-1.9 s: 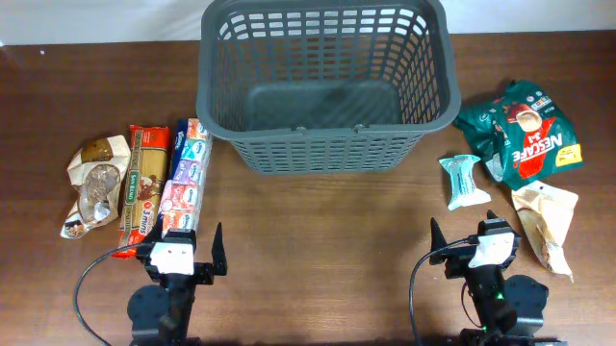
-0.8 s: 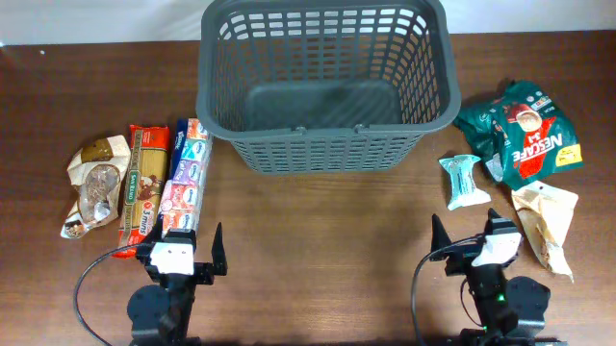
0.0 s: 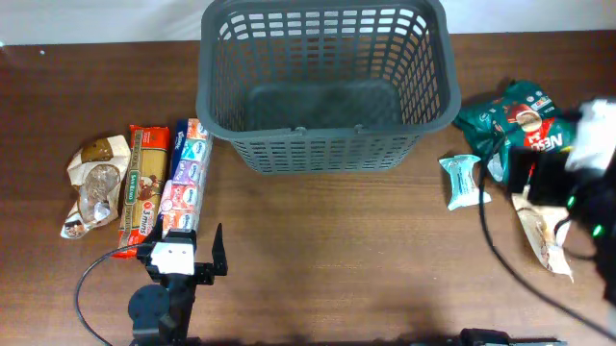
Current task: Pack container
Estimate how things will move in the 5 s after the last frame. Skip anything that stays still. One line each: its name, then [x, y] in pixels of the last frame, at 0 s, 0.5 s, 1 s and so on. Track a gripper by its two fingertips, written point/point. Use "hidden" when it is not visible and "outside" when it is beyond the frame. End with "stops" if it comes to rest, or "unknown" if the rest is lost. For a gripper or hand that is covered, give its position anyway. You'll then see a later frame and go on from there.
green Nescafe coffee bag: [522, 133] [522, 133] [522, 133] [520, 135] [520, 137] [509, 121] [415, 72] [362, 66] [337, 87] [336, 102] [336, 102]
right gripper: [512, 149]/[574, 130] [535, 108]/[589, 117] [503, 120]/[554, 121] [484, 129]/[528, 125] [494, 127]/[524, 126] [490, 108]/[513, 109] [410, 74]/[433, 68] [358, 73]/[379, 64] [326, 95]/[343, 84] [346, 81]/[390, 66] [555, 111]/[578, 115]

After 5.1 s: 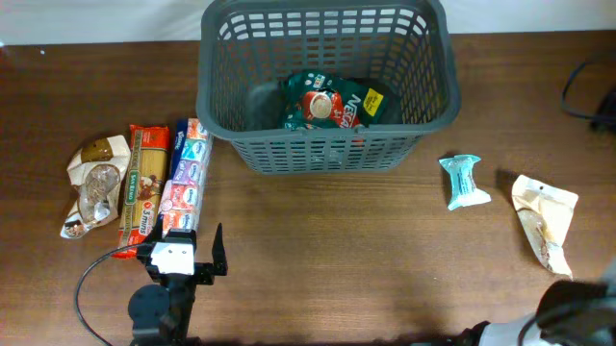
beige paper pouch: [545, 222] [545, 222] [545, 222] [543, 222] [552, 181] [541, 41] [340, 32] [331, 85] [333, 95] stops
small teal packet: [464, 182] [464, 182] [464, 182] [464, 182] [464, 182] [464, 182] [464, 182] hidden [464, 182] [464, 182] [471, 167]
right gripper: [597, 117]/[614, 125] [537, 196]/[579, 213] [527, 210]/[570, 227] [527, 216]/[552, 225] [540, 180]/[561, 186] [543, 60]/[562, 61] [354, 51]/[371, 43] [334, 84]/[351, 76] [505, 50]/[551, 51] [539, 119]/[571, 130] [468, 146]/[506, 161]

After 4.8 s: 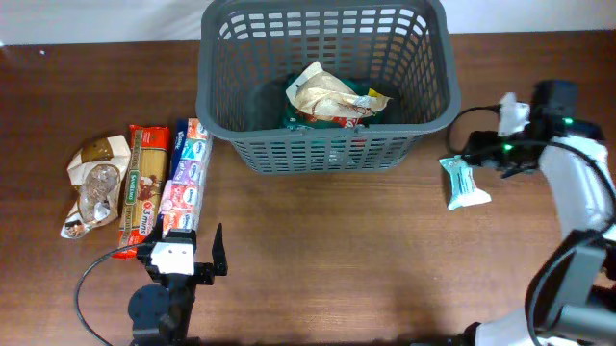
small teal packet: [464, 182] [481, 146] [499, 110] [444, 37] [363, 58] [358, 77] stops
left gripper: [158, 221]/[219, 223] [158, 221]/[219, 223] [158, 221]/[219, 223] [158, 221]/[219, 223] [158, 221]/[219, 223] [158, 221]/[219, 223] [158, 221]/[219, 223] [158, 221]/[219, 223] [156, 224]/[218, 226] [127, 198]/[189, 195] [121, 166]/[179, 163]
right gripper: [462, 156]/[504, 173] [478, 131]/[508, 143] [494, 107]/[511, 114] [445, 48]/[459, 52] [365, 68]/[377, 65] [346, 85]/[370, 75] [560, 37]/[612, 38] [587, 91]/[614, 106] [576, 95]/[614, 119] [571, 96]/[613, 125] [571, 96]/[613, 125]

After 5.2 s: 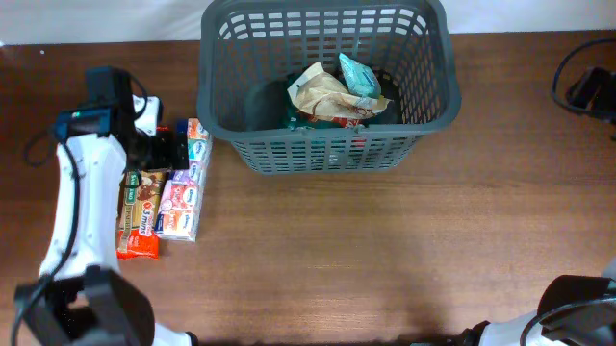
multicolour Kleenex tissue pack: [185, 180] [185, 180] [183, 178] [165, 102] [175, 20] [316, 61] [329, 100] [325, 115] stops
orange spaghetti packet: [143, 191] [143, 191] [143, 191] [143, 191] [143, 191] [143, 191] [143, 191] [143, 191] [143, 191] [143, 191] [163, 142]
left gripper: [130, 157]/[186, 157] [157, 175]/[204, 179] [164, 175]/[199, 180] [140, 103]/[181, 106] [144, 28]/[187, 32] [285, 62]/[301, 89] [309, 86]/[321, 114] [139, 103]/[191, 127] [105, 176]/[160, 182] [122, 192]/[171, 194] [147, 150]/[192, 157]

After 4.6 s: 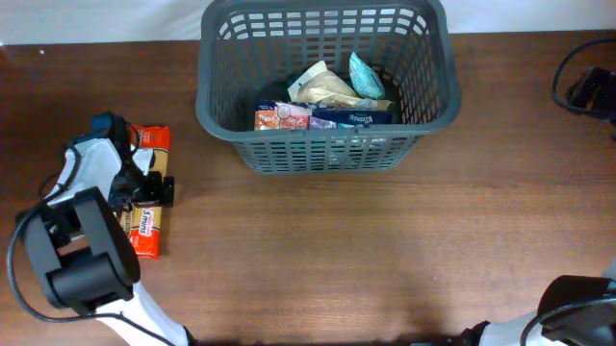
orange spaghetti packet: [143, 191] [169, 130] [194, 68] [225, 25] [284, 57] [331, 82] stops
left gripper: [125, 192]/[173, 194] [152, 139]/[197, 147] [179, 86]/[220, 100] [211, 46]/[246, 66] [265, 58]/[283, 82] [272, 73]/[285, 98] [91, 104]/[151, 117] [76, 164]/[130, 167] [74, 185]/[120, 186] [81, 182]/[118, 183] [88, 178]/[116, 181]

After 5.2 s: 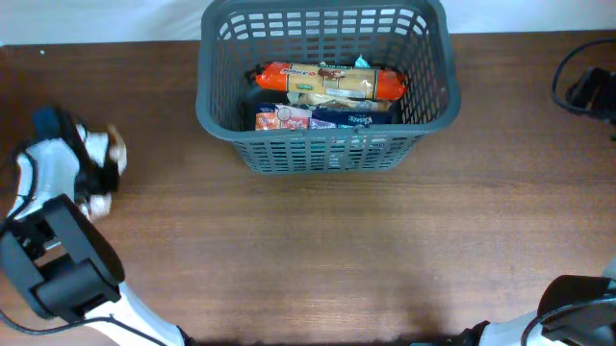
cream and brown pouch with window: [98, 177] [196, 130] [293, 84] [330, 68] [327, 73] stops
left gripper: [90, 177]/[115, 180] [182, 128]/[198, 138] [273, 79]/[281, 97] [244, 51]/[260, 68] [135, 38]/[171, 46] [45, 31]/[98, 33] [31, 54]/[88, 53] [17, 76]/[77, 73] [12, 85]/[73, 81] stops
right gripper: [571, 96]/[613, 125] [571, 96]/[613, 125] [571, 96]/[613, 125] [571, 96]/[613, 125] [571, 96]/[613, 125] [565, 98]/[611, 123] [536, 109]/[603, 114] [507, 121]/[595, 105] [489, 143]/[576, 129] [478, 174]/[550, 175] [467, 195]/[530, 202]

